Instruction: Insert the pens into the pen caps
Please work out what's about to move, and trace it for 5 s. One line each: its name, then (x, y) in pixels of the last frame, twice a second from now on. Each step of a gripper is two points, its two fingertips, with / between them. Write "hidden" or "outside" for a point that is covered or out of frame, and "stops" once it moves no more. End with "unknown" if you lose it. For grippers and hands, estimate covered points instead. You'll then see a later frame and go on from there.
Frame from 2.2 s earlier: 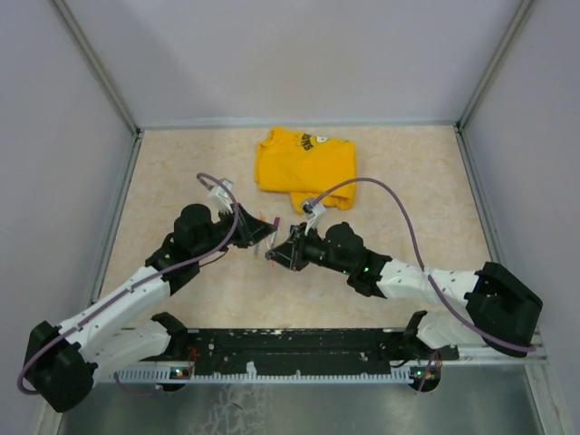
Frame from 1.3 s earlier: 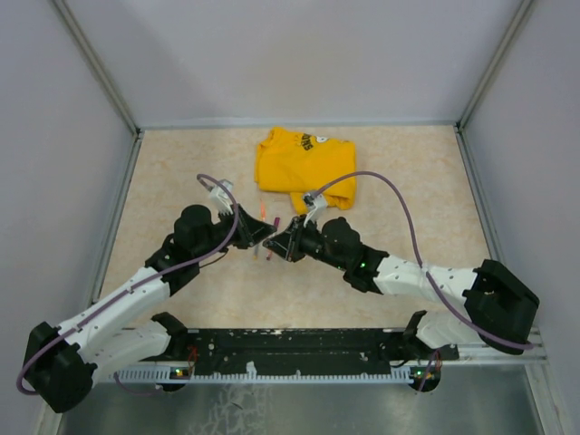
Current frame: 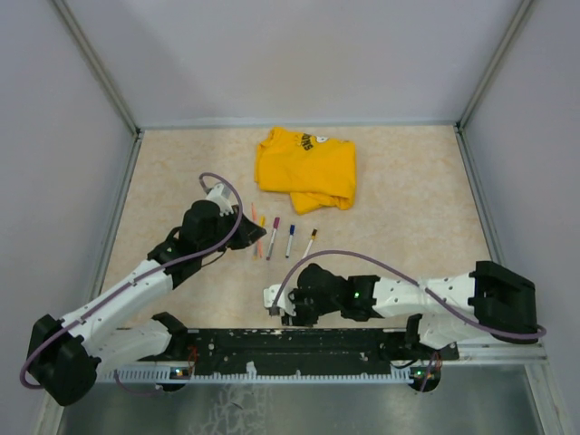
robot's right gripper: (285, 322)/(284, 310) (288, 334)/(285, 324) (283, 332)/(281, 325) (286, 323)/(285, 322) (297, 295)/(297, 293) (297, 297)/(296, 288) (293, 282)/(298, 273) (288, 303)/(304, 292) (286, 303)/(304, 295) (287, 302)/(306, 294) (288, 293)/(304, 286)

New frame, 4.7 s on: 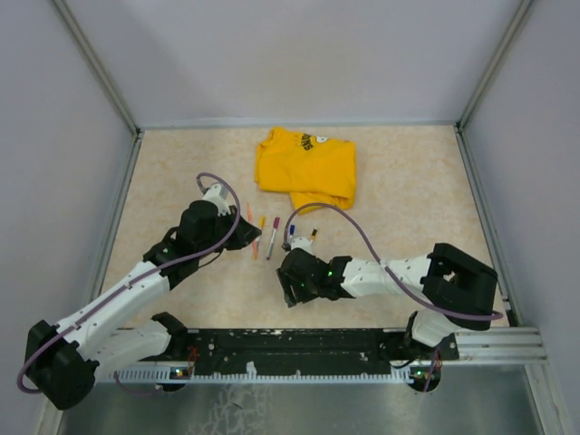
robot's right gripper: (287, 298)/(305, 290) (287, 291)/(302, 283) (282, 281)/(299, 274) (279, 274)/(298, 269) (282, 270)/(297, 268) (283, 271)/(297, 268) (289, 274)/(301, 272) (295, 274)/(299, 273) (295, 279)/(311, 277) (304, 283)/(321, 282) (305, 291)/(318, 292)

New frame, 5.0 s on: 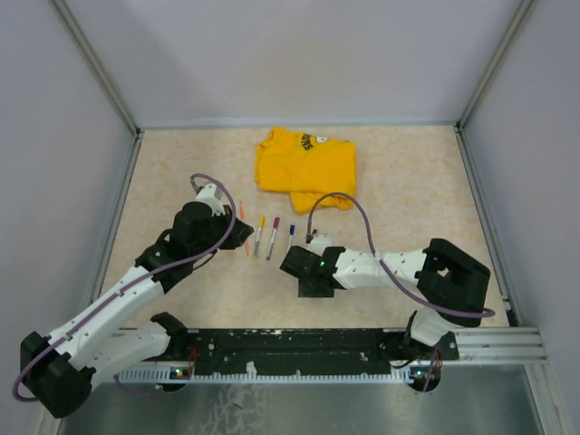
orange pen: (244, 228) (245, 228) (246, 228) (246, 228) (251, 228) (265, 234) (291, 252) (298, 251) stops
robot's left gripper: (250, 229)/(251, 229) (251, 229)/(251, 229) (251, 229)/(252, 229) (251, 230)/(252, 229) (258, 228)/(259, 228) (272, 230)/(273, 231) (301, 255)/(302, 256) (307, 255)/(308, 255) stops
robot's right gripper: (306, 292)/(319, 292) (314, 294)/(318, 294) (313, 293)/(319, 292) (314, 292)/(316, 292) (315, 269)/(317, 269) (309, 233)/(311, 233) (324, 215)/(325, 215) (315, 211)/(316, 211) (312, 213)/(313, 213) stops

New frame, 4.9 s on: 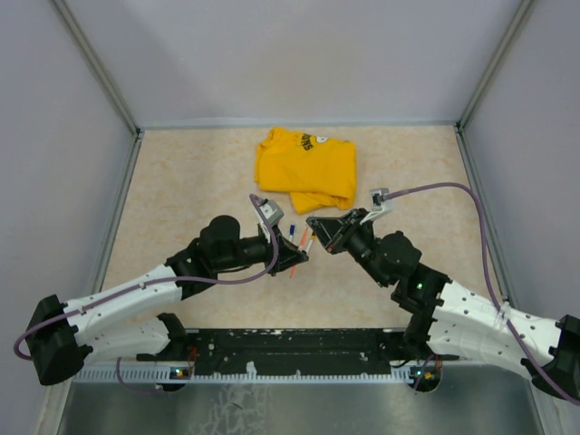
robot's right gripper: (310, 217)/(311, 217) (310, 218)/(311, 218) (310, 222)/(311, 221) (311, 221)/(312, 221) (310, 219)/(311, 219) (312, 216)/(313, 216) (312, 213)/(313, 212) (312, 218)/(313, 218) (309, 221)/(310, 220) (308, 225)/(309, 224) (303, 231)/(304, 231)

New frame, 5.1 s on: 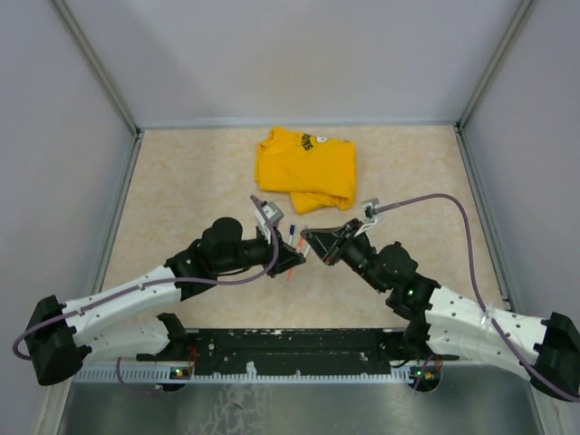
robot's left gripper: (304, 256)/(304, 256) (305, 249)/(305, 249) (304, 248)/(305, 249) (304, 248)/(305, 249) (304, 248)/(305, 249) (305, 248)/(305, 249) (305, 249)/(306, 249) (305, 249)/(306, 249) (305, 249)/(306, 250) (304, 246)/(304, 247) (300, 243)/(301, 244)
robot's right gripper: (303, 231)/(304, 231) (305, 236)/(311, 233) (318, 226)/(333, 221) (324, 200)/(339, 200) (305, 204)/(316, 199) (297, 210)/(303, 207) (297, 211)/(302, 208) (295, 217)/(300, 215) (296, 219)/(297, 219) (293, 219)/(294, 219) (289, 220)/(290, 220)

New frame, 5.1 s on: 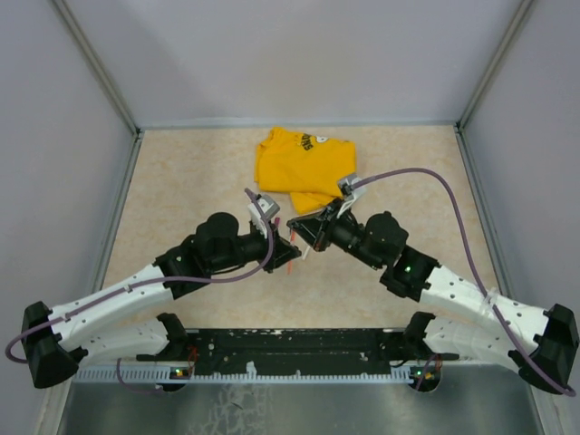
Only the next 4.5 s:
orange pen: (291, 247) (286, 258) (284, 264) (289, 258) (295, 253) (301, 249) (297, 237) (294, 225) stops
robot's left gripper: (299, 247)/(300, 247) (294, 259)/(295, 259) (289, 266)/(289, 267) (290, 264)/(290, 265) (303, 250)/(304, 251) (309, 249)/(309, 250) (309, 230)/(310, 231) (302, 227)/(303, 227) stops
robot's right gripper: (288, 224)/(289, 224) (286, 237)/(286, 237) (280, 245)/(281, 245) (281, 243)/(281, 242) (293, 226)/(294, 226) (303, 224)/(304, 224) (312, 241)/(317, 238) (319, 248)/(326, 245) (323, 251)/(332, 250) (303, 247)/(312, 242)

